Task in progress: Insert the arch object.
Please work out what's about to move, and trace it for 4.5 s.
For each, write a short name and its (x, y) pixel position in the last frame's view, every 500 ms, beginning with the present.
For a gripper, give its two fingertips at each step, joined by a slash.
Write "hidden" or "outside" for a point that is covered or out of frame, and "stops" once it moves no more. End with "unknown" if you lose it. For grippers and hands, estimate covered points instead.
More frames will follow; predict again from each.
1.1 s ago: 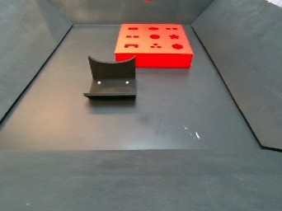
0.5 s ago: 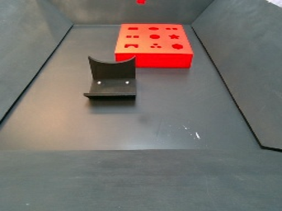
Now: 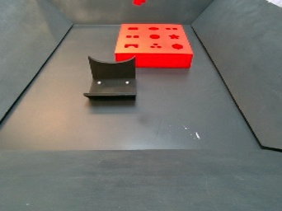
red arch peg: (139, 2) (133, 7) (124, 13) (118, 16) (119, 17) (125, 20) (127, 21) (128, 23) (132, 23) (130, 31)
robot gripper: outside outside outside outside outside outside outside (126, 4)/(126, 1) (131, 5)/(131, 2) (129, 21)/(130, 17)

